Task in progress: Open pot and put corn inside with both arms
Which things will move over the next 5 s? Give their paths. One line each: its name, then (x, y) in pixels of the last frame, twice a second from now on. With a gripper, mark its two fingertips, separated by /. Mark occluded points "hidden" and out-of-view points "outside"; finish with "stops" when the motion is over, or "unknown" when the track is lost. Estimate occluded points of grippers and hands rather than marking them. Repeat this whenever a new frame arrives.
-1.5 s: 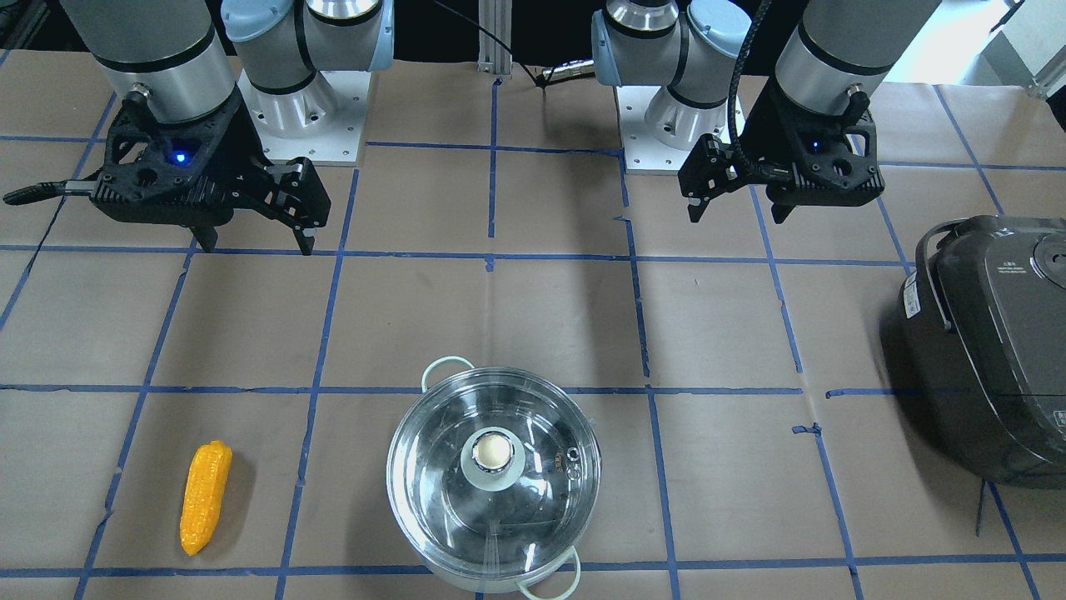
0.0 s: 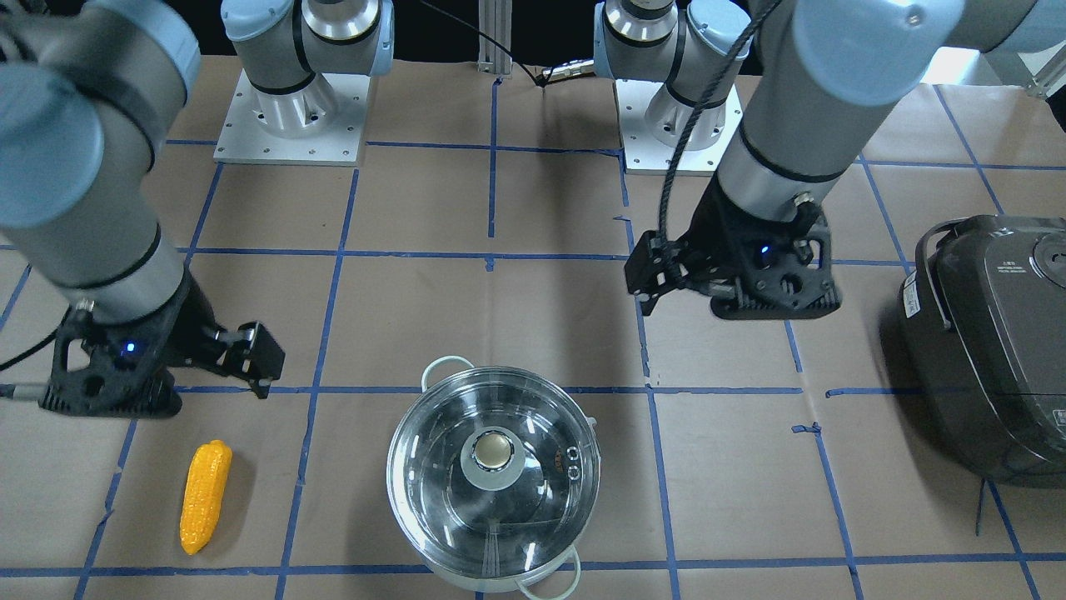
yellow corn cob: (205, 497) (205, 497) (203, 497) (196, 498) (179, 454) (180, 402) (299, 438) (447, 494) (479, 497) stops
glass pot lid with knob: (493, 473) (493, 473) (493, 473) (493, 473) (490, 474) (491, 468) (599, 464) (743, 474) (770, 483) (761, 497) (756, 506)
robot's left gripper: (732, 308)/(648, 310) (618, 436)/(531, 440) (545, 466)/(463, 472) (524, 450)/(444, 456) (520, 446)/(446, 450) (508, 442)/(465, 444) (602, 409)/(554, 413) (769, 444)/(725, 450) (798, 469)/(760, 474) (786, 484)/(751, 488) (779, 491)/(746, 494)
robot's right gripper: (267, 390)/(178, 388) (232, 487)/(158, 485) (237, 484)/(173, 482) (219, 489)/(188, 488) (191, 458)/(159, 457) (210, 380)/(173, 380) (289, 408)/(251, 410) (467, 466)/(432, 467) (496, 478)/(465, 479) (503, 478)/(460, 479) (481, 387)/(397, 385)

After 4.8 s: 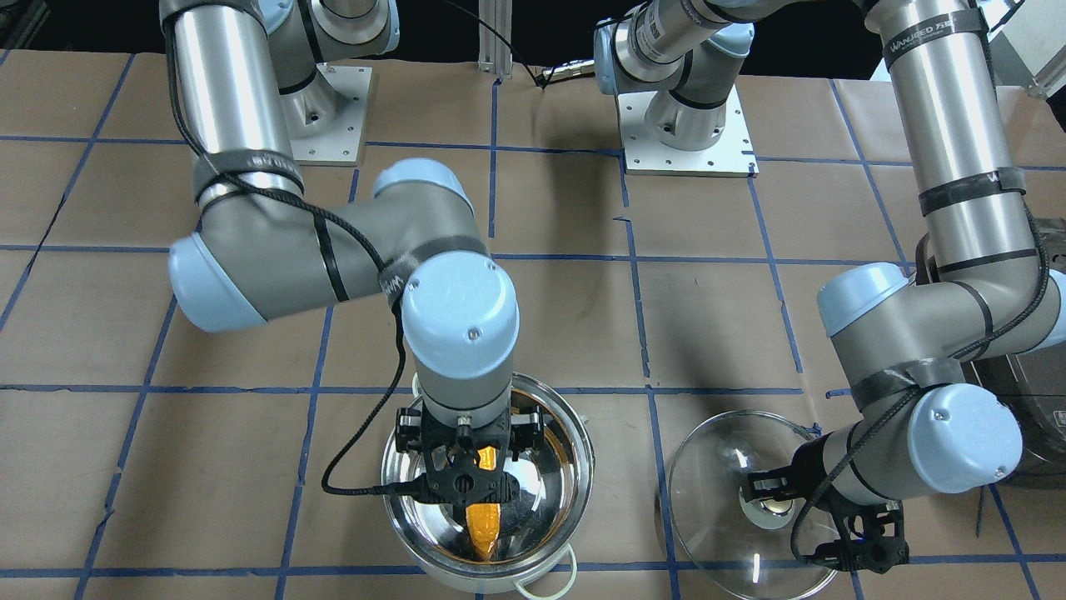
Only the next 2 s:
robot's left gripper: (782, 488)/(748, 492) (791, 488)/(742, 493) (841, 402)/(770, 410) (803, 302)/(721, 301) (784, 287)/(701, 282)
robot's right gripper: (508, 450)/(435, 450) (402, 316)/(316, 308) (316, 223)/(243, 215) (321, 226)/(237, 218) (323, 227)/(236, 220)

